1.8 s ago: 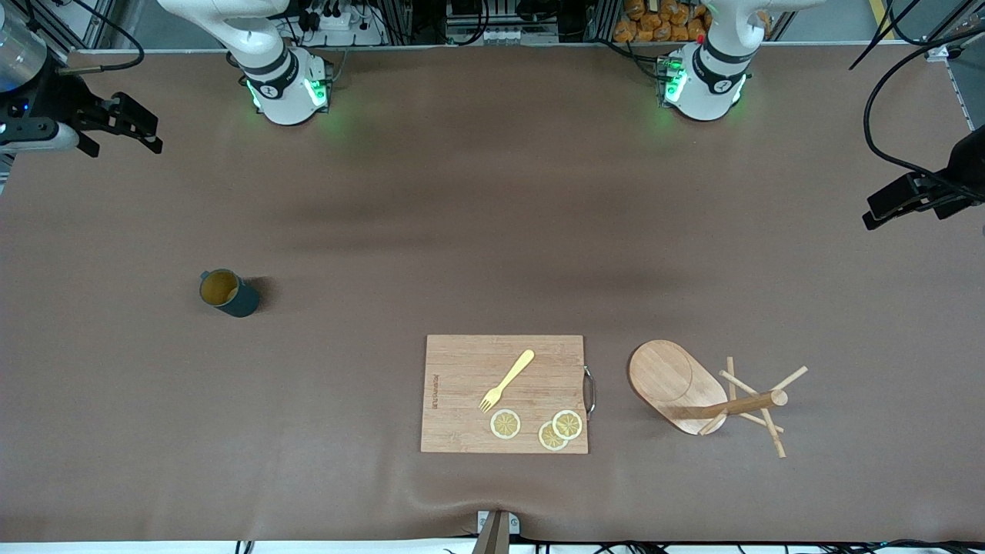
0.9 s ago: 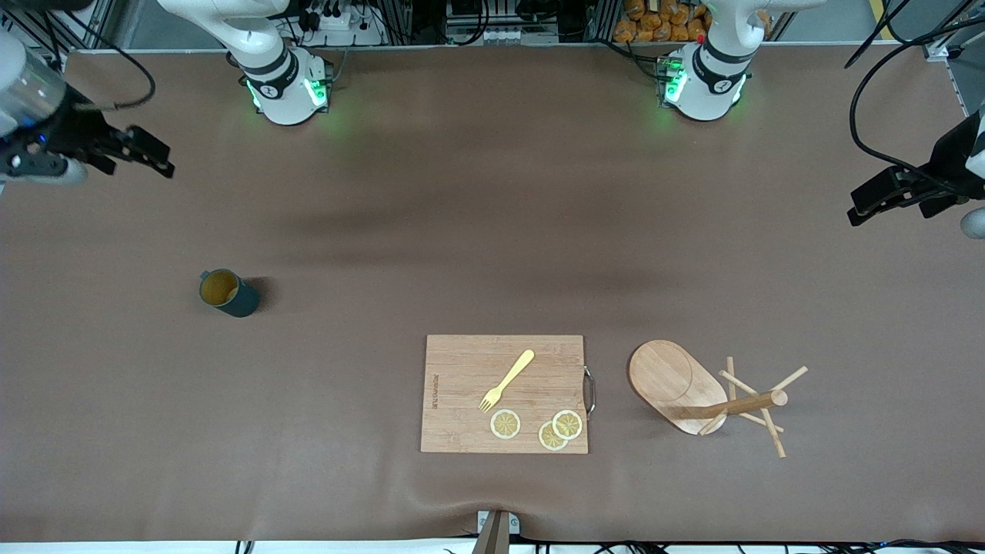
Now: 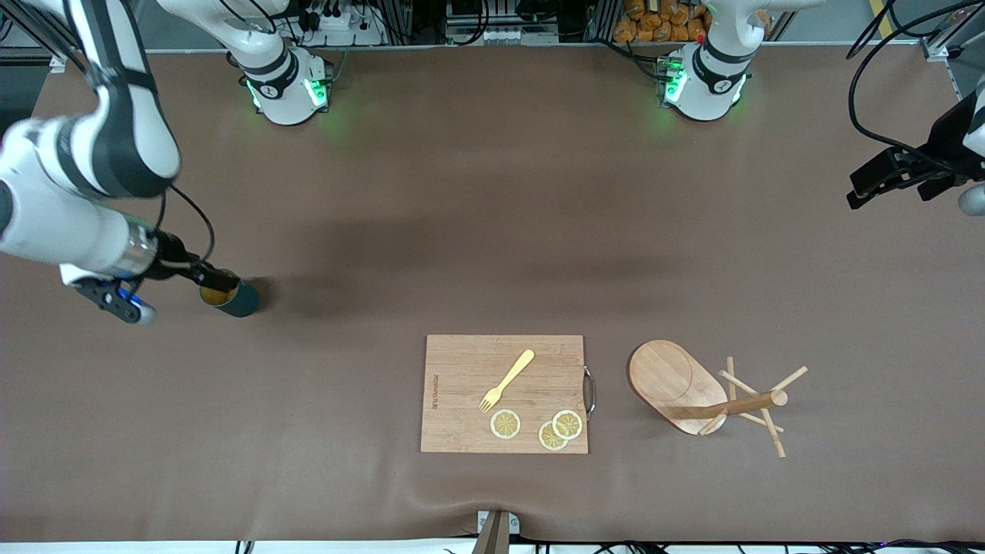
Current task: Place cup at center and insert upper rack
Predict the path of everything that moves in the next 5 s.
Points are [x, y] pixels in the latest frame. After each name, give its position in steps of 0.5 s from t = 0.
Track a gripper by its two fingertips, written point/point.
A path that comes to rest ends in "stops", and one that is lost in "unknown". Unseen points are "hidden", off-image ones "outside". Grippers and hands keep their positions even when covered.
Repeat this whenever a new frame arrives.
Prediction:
dark teal mug: [229, 292] [229, 292] [229, 292] [230, 294] [231, 295] [254, 289] [364, 243] [462, 195] [476, 198] [491, 201] [496, 202]
robot's left gripper: [853, 204]/[918, 196] [851, 207]/[915, 199] [851, 208]/[915, 199] [851, 212]/[915, 203] [852, 213]/[916, 204] [851, 212]/[915, 204] [845, 210]/[910, 203] [841, 210]/[906, 203] [831, 209]/[895, 204] [830, 213]/[894, 208] [821, 210]/[887, 205]
robot's right gripper: [196, 260]/[233, 281] [213, 285]/[247, 306] [218, 288]/[251, 309] [229, 297]/[244, 306] [236, 301]/[237, 302] [260, 292]/[262, 293] [377, 242]/[379, 243] [473, 199]/[475, 200] [508, 204]/[510, 204] stops

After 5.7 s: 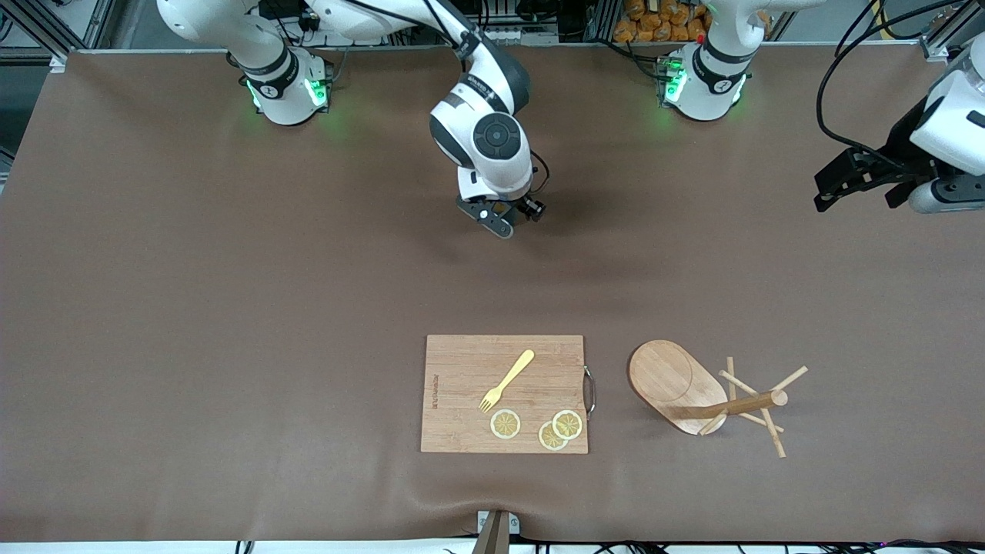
robot's left gripper: [819, 207]/[884, 203] [782, 193]/[847, 186] [694, 172]/[757, 161] [603, 185]/[659, 162] [499, 195]/[543, 168] [463, 185]/[499, 159] [455, 187]/[485, 161] [467, 198]/[492, 173] stops
robot's right gripper: [504, 197]/[529, 214] [441, 194]/[483, 213] [326, 193]/[374, 203] [197, 162]/[249, 162] [107, 161]/[163, 160] [84, 157]/[147, 157] [89, 178]/[149, 179] [90, 192]/[149, 194] stops

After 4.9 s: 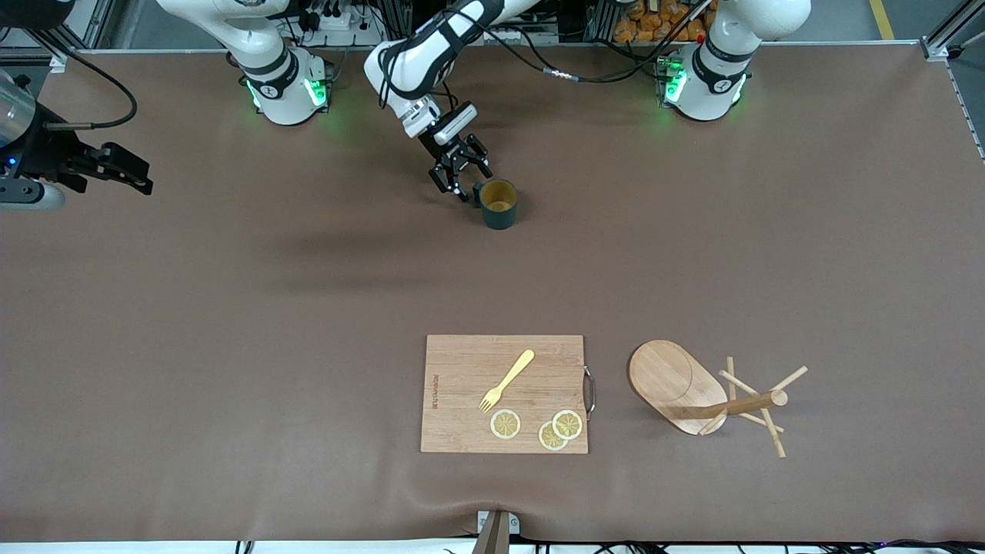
dark teal mug: [496, 203] [496, 203] [497, 204] [503, 211] [502, 217] [508, 218] [547, 230] [579, 253] [608, 277] [637, 302] [672, 329]
robot's left gripper: [467, 198]/[488, 177] [470, 205]/[490, 184] [476, 211]/[492, 194] [486, 211]/[491, 206] [483, 220]/[488, 214] [477, 215]/[481, 207] [512, 225]/[516, 216] [546, 247]/[550, 236] [602, 279]/[606, 268] [612, 288]/[616, 277] [678, 324]/[679, 311]
robot's right gripper: [87, 187]/[148, 189] [87, 187]/[148, 188] [85, 185]/[146, 187] [85, 185]/[145, 187] [85, 185]/[145, 187] [89, 185]/[149, 186] [99, 182]/[159, 184] [99, 177]/[159, 180] stops

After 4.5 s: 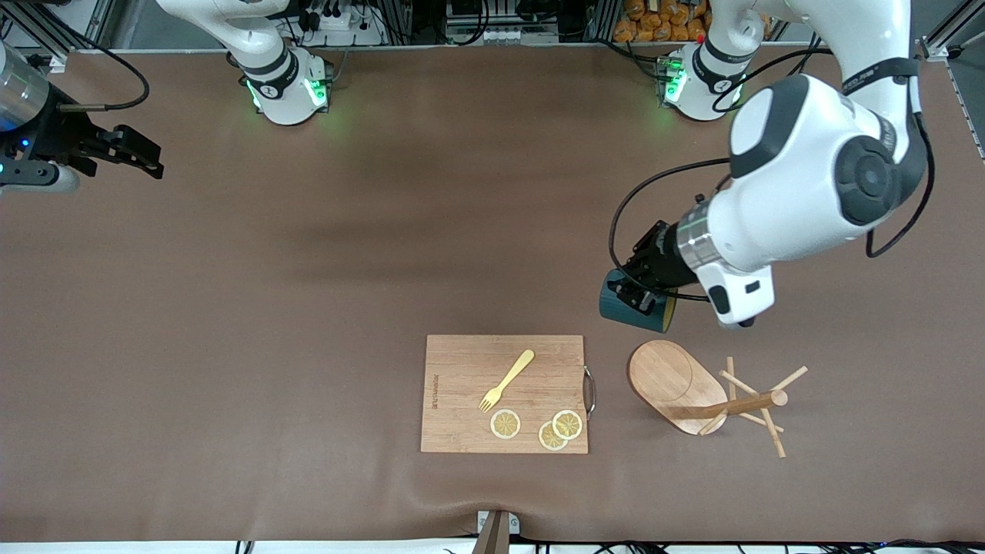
dark teal mug: [637, 302] [672, 329] [688, 350] [693, 369] [700, 380] [708, 385] [715, 388] [719, 391] stops
robot's left gripper: [612, 288]/[616, 277] [679, 324]/[679, 311] [674, 343]/[674, 330] [701, 366]/[699, 353] [710, 379]/[707, 366] [716, 383]/[713, 370] [725, 385]/[722, 372] [729, 388]/[725, 375] stops
robot's right gripper: [97, 171]/[159, 173] [100, 172]/[161, 174] [104, 173]/[164, 175] [105, 174]/[166, 175] [106, 175]/[167, 177] [111, 179]/[171, 181] [111, 179]/[171, 181] [108, 181]/[169, 182] [110, 181]/[171, 183] [118, 179]/[179, 181] [119, 176]/[180, 178]

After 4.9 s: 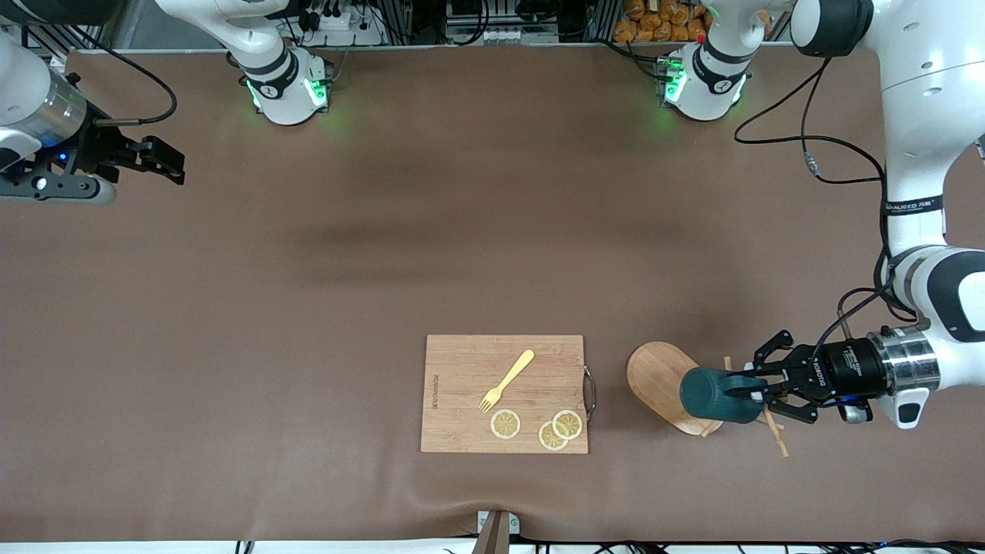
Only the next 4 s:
robot's left gripper: [732, 394]/[728, 381] [739, 410]/[728, 372] [782, 401]/[762, 341] [800, 347]/[790, 291] [781, 299]/[798, 256] [808, 280]/[851, 251] [842, 238]/[899, 221] [848, 215]/[908, 203] [843, 199]/[902, 188]

